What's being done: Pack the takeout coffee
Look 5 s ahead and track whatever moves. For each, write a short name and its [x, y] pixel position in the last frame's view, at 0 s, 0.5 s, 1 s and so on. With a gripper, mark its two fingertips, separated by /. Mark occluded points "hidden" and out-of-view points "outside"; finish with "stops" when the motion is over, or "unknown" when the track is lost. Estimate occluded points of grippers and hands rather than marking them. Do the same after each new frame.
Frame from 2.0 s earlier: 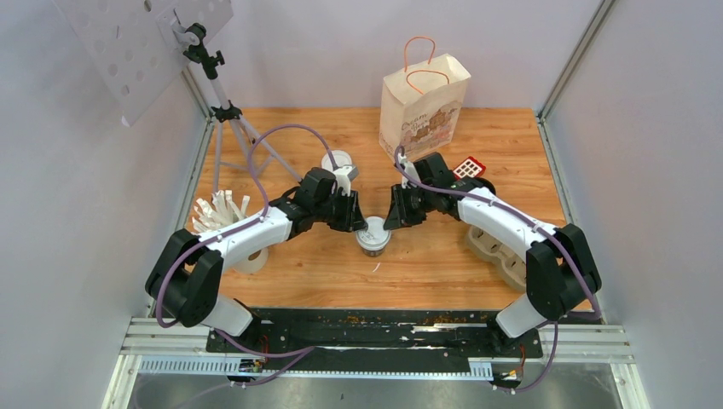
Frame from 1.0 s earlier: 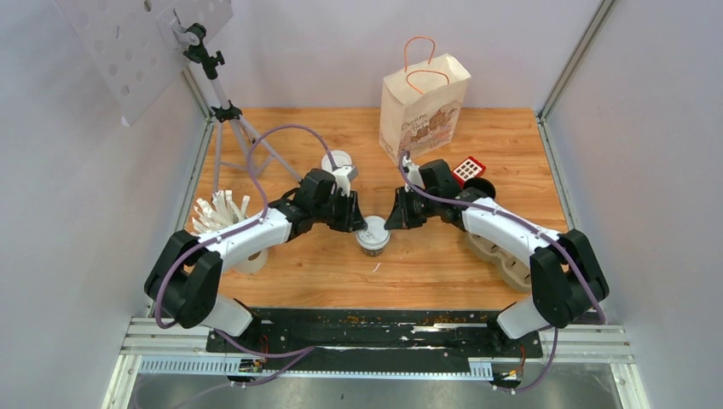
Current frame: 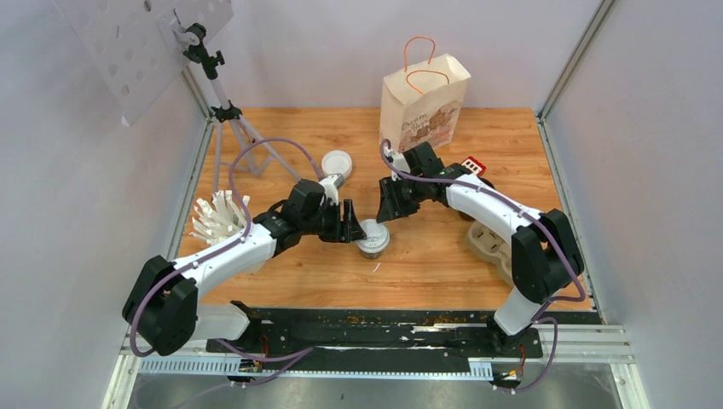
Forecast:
robot's left gripper: [350, 235]/[366, 236] [345, 225]/[357, 226] [348, 226]/[357, 226] [351, 230]/[358, 230] [352, 230]/[358, 230] [351, 243]/[359, 242] [343, 228]/[356, 228] [348, 215]/[360, 218] [352, 219]/[363, 222] stops
robot's right gripper: [378, 220]/[387, 218] [375, 218]/[378, 217] [371, 234]/[372, 234] [369, 237]/[370, 237] [370, 236]/[372, 236] [370, 228]/[374, 227] [375, 224]/[383, 222] [376, 235]/[394, 238] [371, 232]/[386, 239] [369, 236]/[382, 243] [370, 240]/[379, 244]

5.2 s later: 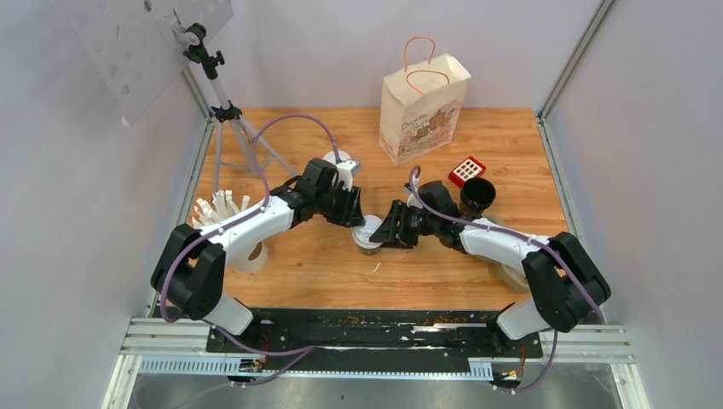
robot's left gripper: [355, 220]/[364, 223] [357, 222]/[366, 224] [358, 221]/[366, 223] [353, 227]/[362, 228] [343, 232]/[358, 232] [340, 226]/[351, 226] [342, 229]/[351, 228] [345, 230]/[350, 230] [344, 230]/[348, 230] [343, 229]/[348, 229] [336, 189]/[346, 190]
robot's right gripper: [370, 240]/[379, 244] [372, 242]/[378, 245] [375, 236]/[384, 239] [380, 228]/[391, 227] [381, 220]/[391, 219] [376, 221]/[382, 220] [364, 226]/[368, 225] [362, 228]/[365, 227] [361, 229]/[364, 228] [360, 228]/[364, 227] [361, 223]/[377, 217]

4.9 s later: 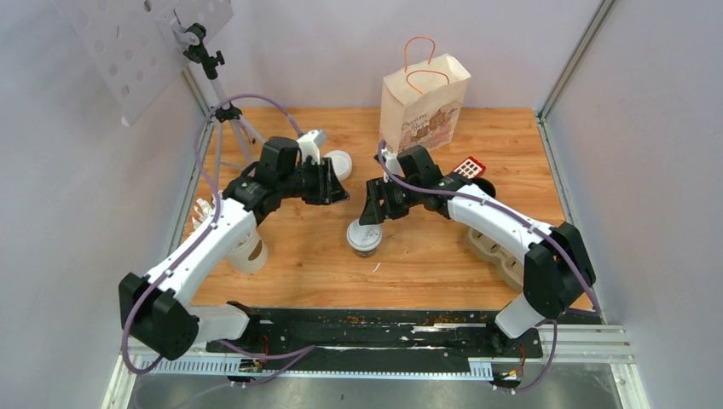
coffee cup with white lid: [364, 237] [364, 237] [364, 237] [366, 237] [371, 238] [375, 239] [378, 242] [378, 242] [374, 238] [369, 232] [366, 227]
robot's left gripper: [340, 195]/[348, 196] [292, 174]/[320, 184] [250, 189]/[283, 200] [241, 192]/[277, 201] stops
robot's right gripper: [360, 222]/[375, 218] [354, 232]/[380, 215] [354, 237]/[379, 219] [351, 239]/[376, 221] [355, 234]/[371, 222] [366, 227]/[374, 222] [363, 238]/[377, 228] [373, 245]/[385, 236] [376, 244]/[382, 239] [372, 237]/[376, 234] [374, 231]/[377, 231]

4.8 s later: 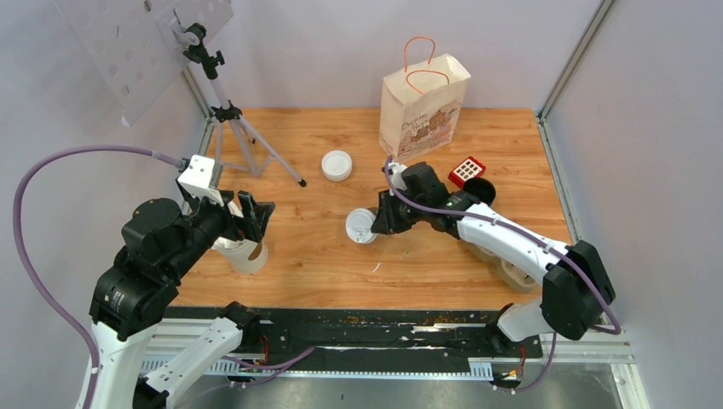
coffee cup with white lid: [365, 226] [369, 229] [373, 230] [378, 228] [382, 226] [382, 226] [383, 226] [385, 225] [413, 215] [434, 209] [438, 208]
robot's right gripper: [373, 229]/[377, 228] [377, 234]/[380, 235] [385, 231]/[388, 233] [388, 226]/[396, 231] [381, 207]/[407, 205] [371, 224]/[399, 206] [368, 227]/[393, 208] [370, 228]/[394, 210] [395, 218]/[420, 202] [421, 207]/[450, 195] [423, 204]/[455, 190]

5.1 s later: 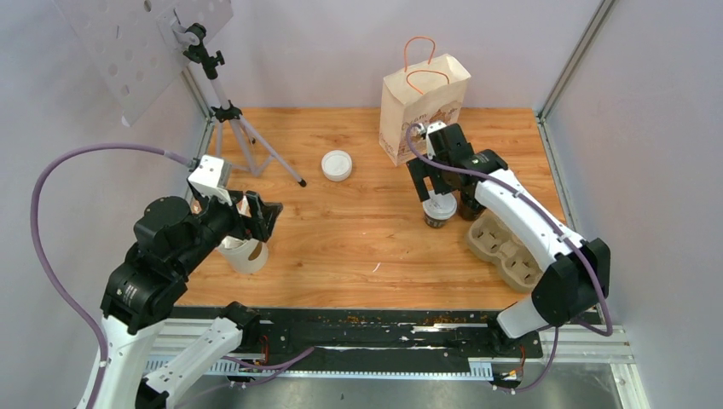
dark open cup: [476, 198] [476, 198] [476, 198] [476, 198] [476, 198] [476, 198] [476, 198] [479, 197] [482, 194] [485, 184] [473, 170]
robot's left gripper: [247, 192]/[281, 202] [298, 186]/[324, 201] [296, 200]/[322, 217] [305, 210]/[328, 229] [308, 212]/[330, 231] [307, 216]/[329, 235] [306, 217]/[328, 236] [306, 215]/[328, 234] [306, 215]/[328, 234] [303, 210]/[326, 228] [282, 193]/[312, 204]
robot's right gripper: [424, 192]/[457, 179] [466, 177]/[479, 175] [466, 186]/[472, 185] [463, 188]/[469, 188] [463, 189]/[468, 189] [462, 190]/[468, 190] [462, 190]/[463, 190] [469, 187]/[469, 187] [475, 182]/[476, 182] [483, 168]/[484, 167] [473, 155]/[474, 155]

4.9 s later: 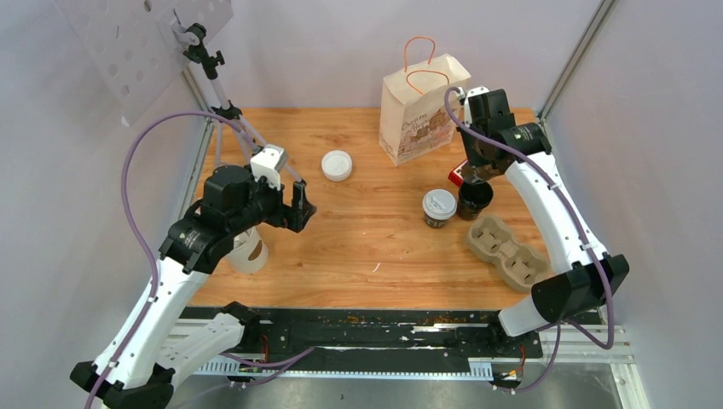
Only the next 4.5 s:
dark open cup: [481, 168] [409, 181] hidden hidden hidden [375, 244] stops
robot's left gripper: [285, 196]/[314, 207] [245, 176]/[280, 181] [215, 180]/[255, 183] [216, 183]/[256, 187] [240, 178]/[278, 185] [279, 154]/[311, 163] [326, 172]/[337, 179] [339, 170]/[345, 176] stops
robot's right gripper: [477, 157]/[478, 157] [408, 175]/[409, 174] [360, 239]/[360, 238] [362, 261]/[362, 258] [357, 261]/[365, 233] [373, 250]/[398, 214] [378, 239]/[409, 214] [389, 229]/[423, 205] [382, 227]/[416, 201] [382, 223]/[416, 197]

